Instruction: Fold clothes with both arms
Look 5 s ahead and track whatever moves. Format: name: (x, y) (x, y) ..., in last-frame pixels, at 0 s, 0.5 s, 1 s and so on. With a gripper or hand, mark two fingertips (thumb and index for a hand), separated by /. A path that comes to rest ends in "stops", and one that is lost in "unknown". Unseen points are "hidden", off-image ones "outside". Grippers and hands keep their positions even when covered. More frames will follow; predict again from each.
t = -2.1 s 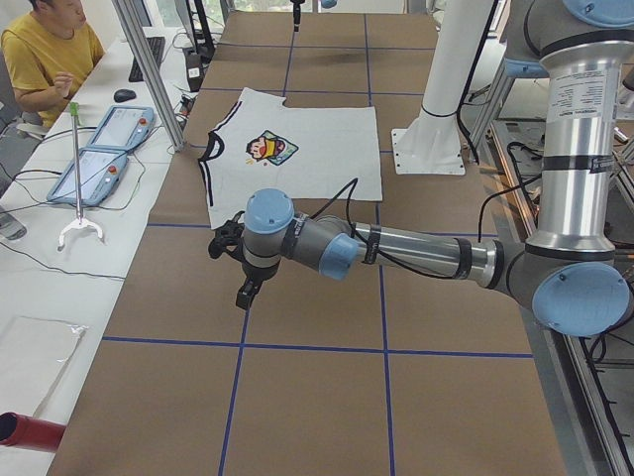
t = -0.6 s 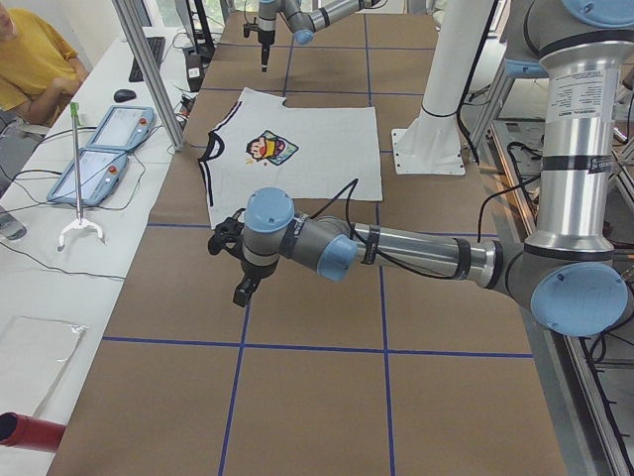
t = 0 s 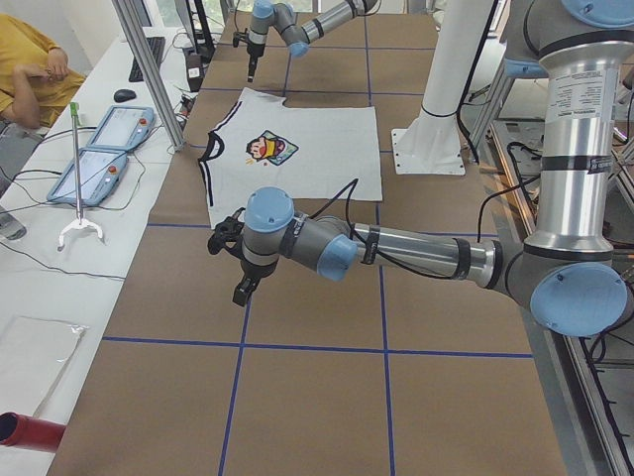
hand on the left: (42, 67)/(51, 73) (28, 68)/(37, 73) (25, 68)/(32, 73) (22, 68)/(28, 73) (22, 70)/(29, 74) (22, 71)/(30, 75) (22, 72)/(32, 76) (22, 71)/(31, 75) (22, 69)/(30, 73) (23, 66)/(31, 70) (27, 59)/(36, 62)
hand on the right: (49, 65)/(52, 75) (36, 60)/(40, 69) (33, 60)/(36, 69) (30, 60)/(34, 69) (33, 63)/(36, 72) (36, 65)/(39, 75) (39, 67)/(41, 78) (38, 64)/(39, 74) (38, 62)/(36, 70) stops
robot's left gripper: (244, 300)/(263, 271) (244, 300)/(263, 271) (244, 300)/(263, 272) (244, 300)/(263, 271) (243, 299)/(263, 270) (242, 297)/(262, 268) (240, 294)/(260, 267) (241, 294)/(261, 266) (241, 294)/(261, 266) (239, 287)/(258, 259) (232, 261)/(248, 236)
robot's right gripper: (251, 82)/(253, 73) (244, 88)/(247, 79) (242, 92)/(246, 85) (244, 92)/(247, 88) (244, 90)/(245, 90) (244, 94)/(244, 93) (243, 115)/(243, 115) (239, 121)/(239, 121) (238, 121)/(238, 120) (234, 121)/(239, 117) (240, 106)/(249, 99)

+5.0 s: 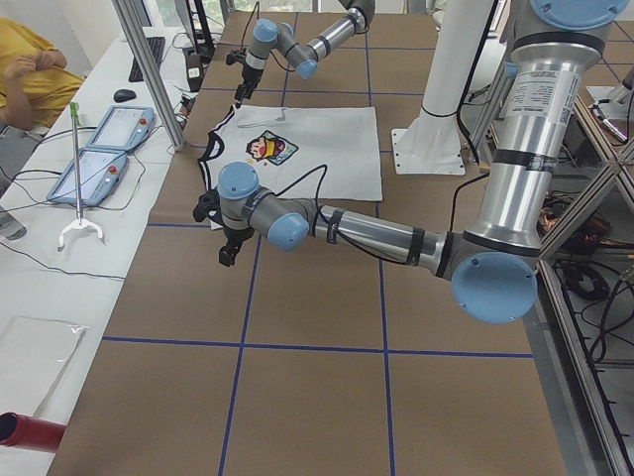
hand on the left: (27, 59)/(36, 62) (27, 56)/(36, 59) (24, 54)/(33, 57) (20, 53)/(29, 54) (18, 53)/(27, 53) (18, 53)/(27, 53) (19, 54)/(28, 53) (20, 55)/(29, 54) (20, 55)/(29, 54) stops
hand on the right: (36, 59)/(33, 66) (36, 59)/(34, 68) (33, 56)/(32, 65) (31, 55)/(31, 63) (30, 55)/(32, 63) (30, 55)/(32, 63) (30, 53)/(30, 57) (31, 51)/(27, 50) (31, 51)/(28, 50) (31, 53)/(33, 61) (30, 52)/(30, 59)
robot's left gripper: (231, 262)/(248, 237) (234, 238)/(245, 215) (228, 231)/(234, 208) (240, 214)/(238, 193) (267, 212)/(261, 194) (270, 215)/(265, 199) (270, 216)/(266, 205) (269, 214)/(268, 211) (267, 198)/(267, 198) (258, 165)/(258, 165) (263, 160)/(263, 160)
robot's right gripper: (238, 108)/(247, 100) (256, 86)/(264, 81) (271, 76)/(278, 72) stops

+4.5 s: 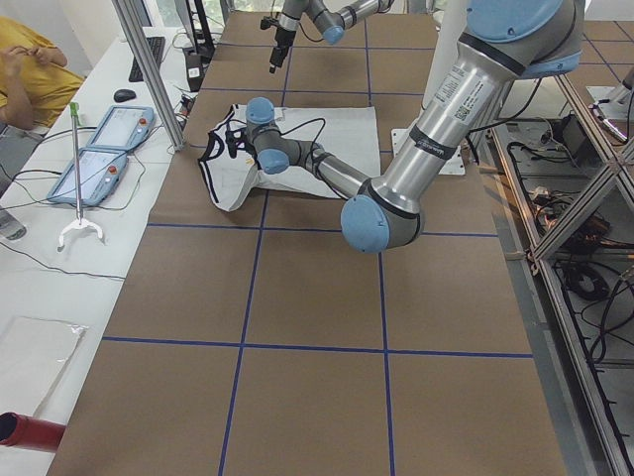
hand on the right: (31, 54)/(34, 61) (30, 52)/(29, 59) (29, 50)/(25, 57) (33, 47)/(27, 51) stops
robot's left gripper: (258, 164)/(258, 164) (263, 160)/(263, 160) (264, 164)/(264, 162) (249, 181)/(249, 167) (244, 198)/(244, 184) (250, 210)/(248, 196) (250, 214)/(249, 201) (249, 213)/(248, 202) (245, 206)/(245, 203) (232, 197)/(232, 196) (217, 176)/(217, 175)

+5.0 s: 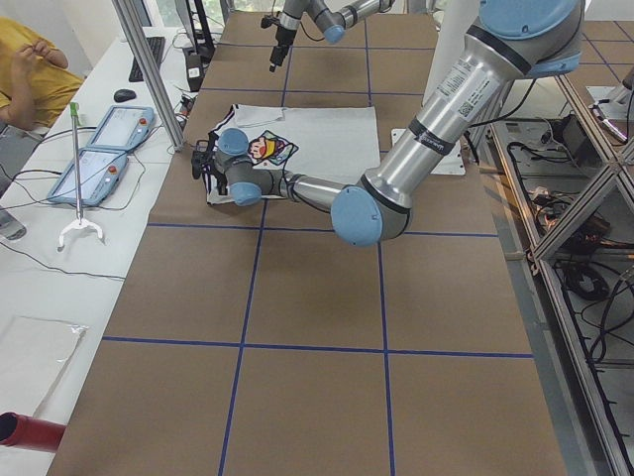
robot's left gripper: (217, 178)/(217, 178) (224, 163)/(224, 162) (221, 164)/(221, 161) (225, 163)/(224, 146) (250, 162)/(250, 141) (276, 164)/(274, 142) (289, 160)/(285, 137) stops
robot's right gripper: (273, 72)/(279, 67) (273, 73)/(280, 67) (273, 73)/(280, 68) (273, 73)/(281, 68) (291, 73)/(302, 69) (329, 82)/(339, 76) (350, 95)/(362, 88) (362, 106)/(373, 99) (365, 112)/(376, 104) (367, 113)/(376, 106) (370, 111)/(373, 109)

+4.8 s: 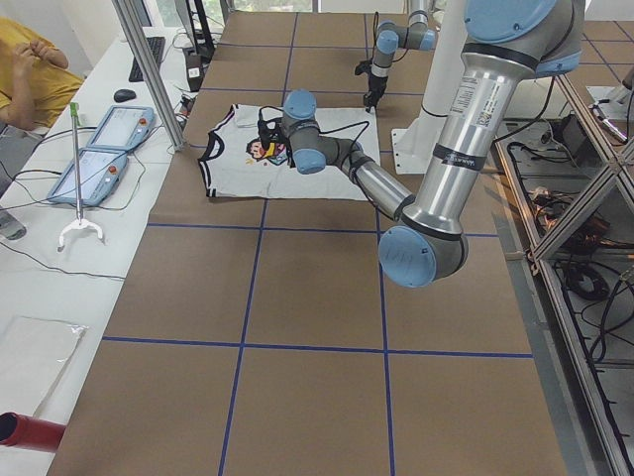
robot's left gripper: (289, 163)/(285, 139) (290, 163)/(285, 139) (319, 164)/(312, 141) (336, 174)/(329, 153) (355, 191)/(348, 170) (374, 202)/(365, 183) (386, 204)/(378, 190) (385, 202)/(381, 194) (384, 203)/(379, 194) (381, 203)/(377, 197) (380, 195)/(380, 194)

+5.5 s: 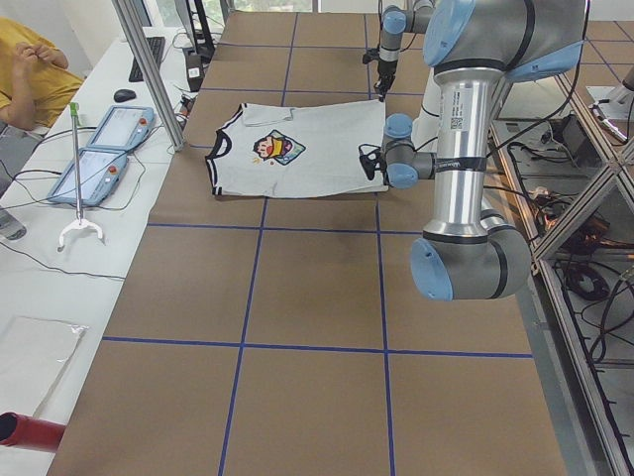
white printed T-shirt: (300, 150) (305, 147) (297, 148) (288, 150) (278, 149) (270, 148) stops
robot's left gripper: (385, 184)/(385, 183) (390, 174)/(390, 173) (376, 161)/(376, 161) (327, 163)/(327, 163) (275, 171)/(275, 171) (251, 174)/(251, 174) (236, 178)/(236, 178) (233, 183)/(232, 182) (227, 188)/(226, 184) (220, 191)/(219, 183) (221, 192)/(220, 183)
robot's right gripper: (382, 102)/(382, 102) (386, 97)/(386, 96) (375, 90)/(375, 89) (343, 87)/(343, 87) (301, 82)/(302, 82) (269, 84)/(269, 84) (253, 91)/(253, 91) (250, 94)/(251, 94) (248, 97)/(251, 96) (240, 93)/(253, 86) (267, 93)/(282, 88)

